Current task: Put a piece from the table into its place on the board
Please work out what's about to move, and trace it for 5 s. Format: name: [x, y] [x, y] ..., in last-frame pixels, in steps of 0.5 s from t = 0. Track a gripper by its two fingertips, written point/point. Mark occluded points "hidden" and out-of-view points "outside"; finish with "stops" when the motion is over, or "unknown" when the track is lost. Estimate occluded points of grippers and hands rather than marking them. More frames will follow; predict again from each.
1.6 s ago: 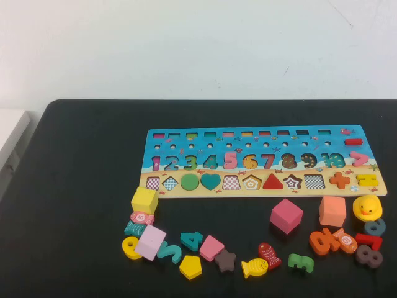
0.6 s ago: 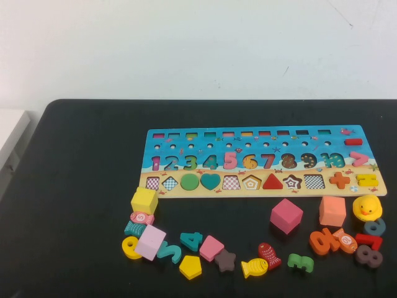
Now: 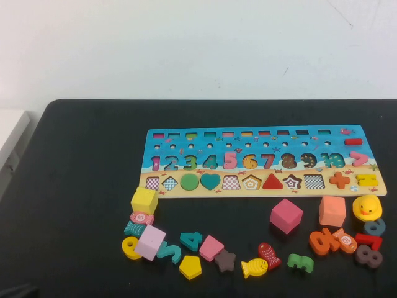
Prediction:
robot's left gripper: [38, 293]/[38, 293] [103, 253]/[103, 253] [192, 279]/[195, 282] [190, 264]/[212, 281] [193, 260]/[213, 272] [196, 261]/[217, 274] [190, 249]/[206, 261] [219, 164]/[234, 177] [246, 163]/[258, 176] [256, 169]/[268, 182] [252, 169]/[267, 183]

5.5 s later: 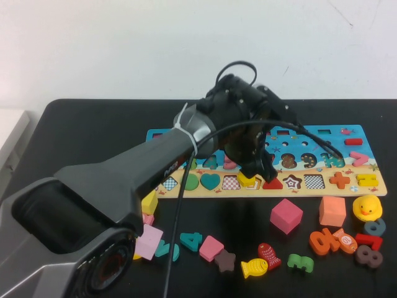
yellow pentagon piece: [246, 178] [246, 178] [250, 180] [254, 183] stops
robot's left gripper: [246, 153]/[262, 168] [249, 155]/[250, 156] [250, 161]/[250, 161] [260, 171]/[260, 171] [254, 165]/[254, 165] [269, 153]/[269, 153] [226, 155]/[226, 155] [83, 182]/[84, 182] outside outside outside

